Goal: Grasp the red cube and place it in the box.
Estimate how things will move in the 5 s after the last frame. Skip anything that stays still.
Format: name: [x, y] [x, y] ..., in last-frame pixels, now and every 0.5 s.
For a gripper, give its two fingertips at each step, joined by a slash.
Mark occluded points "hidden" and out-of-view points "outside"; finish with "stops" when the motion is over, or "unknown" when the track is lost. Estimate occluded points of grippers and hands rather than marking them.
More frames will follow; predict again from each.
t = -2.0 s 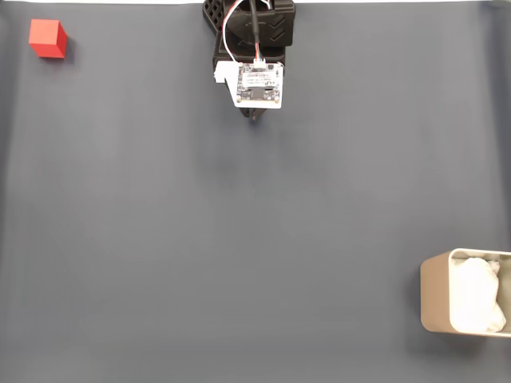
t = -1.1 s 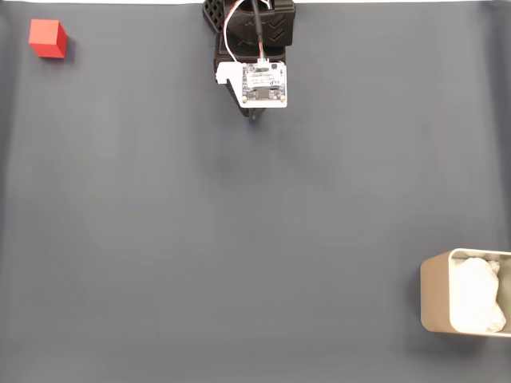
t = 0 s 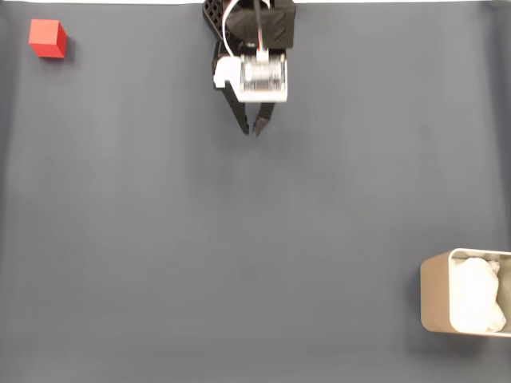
black robot gripper: [247, 134]/[255, 136] [240, 134]/[250, 136] [233, 134]/[244, 136] [203, 124]/[214, 127] [139, 100]/[148, 106] [80, 72]/[86, 80] [43, 31]/[47, 39] [40, 0]/[42, 6] outside outside outside

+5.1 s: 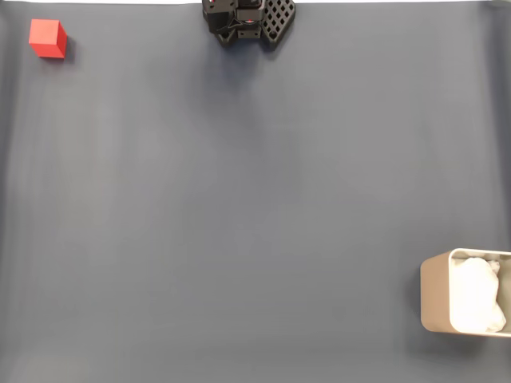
black robot gripper: outside outside outside [34, 0]/[31, 22] [32, 0]/[26, 34] [36, 2]/[28, 43] [45, 8]/[37, 51] [48, 14]/[40, 58] [50, 20]/[43, 64] [46, 22]/[37, 66] [43, 26]/[34, 70]

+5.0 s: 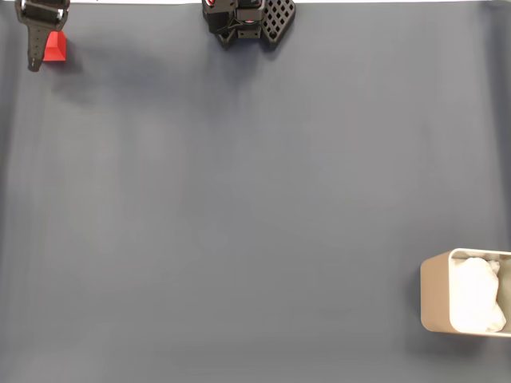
red cube: [48, 42] [48, 43] [48, 43] [48, 43] [48, 44] [48, 44] [49, 45] [42, 52] [77, 114] [112, 175] [175, 219]
black robot gripper: [43, 26]/[34, 70] [43, 26]/[34, 72] [43, 27]/[33, 73] [42, 27]/[31, 74] [42, 27]/[31, 70] [42, 27]/[32, 62] [42, 28]/[32, 58] [38, 34]/[26, 65] [65, 102]/[75, 129] [93, 169]/[123, 192] [154, 219]/[197, 234]

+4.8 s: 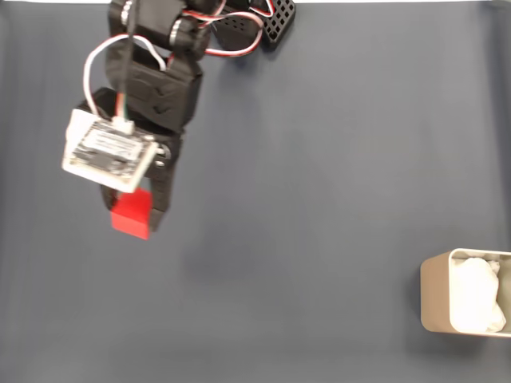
red cube: [133, 212] [239, 229] [348, 246] [424, 259] [465, 272] [479, 279] [491, 286] [491, 288] [477, 299] [466, 305] [465, 304]
black robot gripper: [110, 209]/[152, 230] [219, 233]/[265, 239] [332, 255]/[376, 243] [417, 273]/[456, 252] [461, 287]/[497, 266] [477, 294]/[504, 272] [491, 301]/[509, 278] [491, 303]/[509, 280] [497, 305]/[509, 274] [501, 306]/[509, 268] [501, 306]/[509, 268]

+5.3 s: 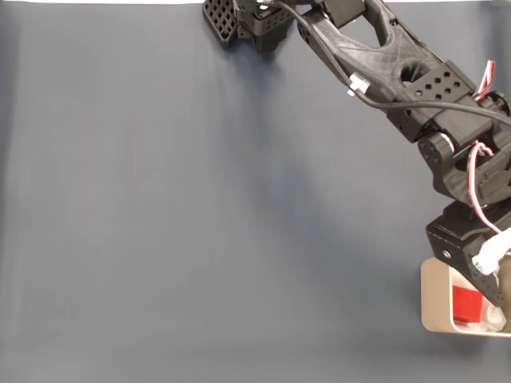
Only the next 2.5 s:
black robot gripper: [501, 306]/[509, 269] [391, 249]/[401, 229] [282, 193]/[292, 189] [256, 160]/[265, 161] [251, 133]/[259, 135] [248, 117]/[255, 120]

